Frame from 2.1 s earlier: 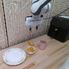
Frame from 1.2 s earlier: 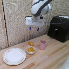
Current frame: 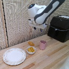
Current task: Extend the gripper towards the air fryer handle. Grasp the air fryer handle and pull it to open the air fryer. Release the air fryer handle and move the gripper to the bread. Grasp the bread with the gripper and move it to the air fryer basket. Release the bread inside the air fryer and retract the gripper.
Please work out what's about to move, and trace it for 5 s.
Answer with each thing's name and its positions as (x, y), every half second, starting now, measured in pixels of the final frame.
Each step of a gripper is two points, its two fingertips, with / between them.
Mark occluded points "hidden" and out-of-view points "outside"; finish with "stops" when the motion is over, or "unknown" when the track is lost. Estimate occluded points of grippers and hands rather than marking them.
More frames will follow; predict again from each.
gripper: (41, 30)/(36, 29) (44, 31)/(39, 30) (47, 32)/(43, 30) (50, 31)/(47, 29) (55, 30)/(51, 28) (59, 31)/(55, 29) (58, 31)/(53, 29) (58, 32)/(53, 30) (58, 33)/(53, 31) (56, 33)/(54, 33) (56, 34)/(54, 33)

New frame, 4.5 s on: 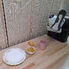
black air fryer basket: (58, 33) (58, 33) (57, 33) (57, 33) (56, 34) (55, 34) (54, 36) (54, 37) stops
gripper: (56, 33)/(54, 33) (56, 34)/(54, 33) (55, 34)/(52, 34) (53, 34)/(51, 34) (52, 34)/(49, 34) (51, 35)/(48, 34) (50, 38)/(48, 37) (49, 39)/(47, 39) (48, 37)/(45, 35) (47, 33)/(43, 31) (45, 30)/(40, 30)

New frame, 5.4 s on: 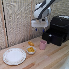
small golden bread loaf: (31, 44) (31, 44) (31, 44) (31, 44) (31, 44) (31, 44) (31, 43) (30, 39) (31, 33) (35, 26) (40, 23)
gripper: (43, 31)/(37, 31) (40, 32)/(34, 32) (36, 36)/(30, 37) (35, 39)/(29, 40) (34, 42)/(29, 43) (34, 43)/(29, 45) (33, 43)/(29, 44) (32, 40)/(28, 41) (33, 32)/(29, 33) (37, 25)/(33, 26) (42, 22)/(38, 23)

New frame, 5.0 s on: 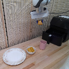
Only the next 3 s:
small golden bread loaf: (40, 23) (44, 21) (50, 20) (53, 24) (54, 29) (53, 34) (52, 35)
gripper: (42, 22)/(38, 23) (46, 20)/(42, 21) (52, 20)/(48, 20) (57, 23)/(53, 23) (57, 29)/(53, 30) (55, 34)/(52, 34) (55, 34)/(51, 34)

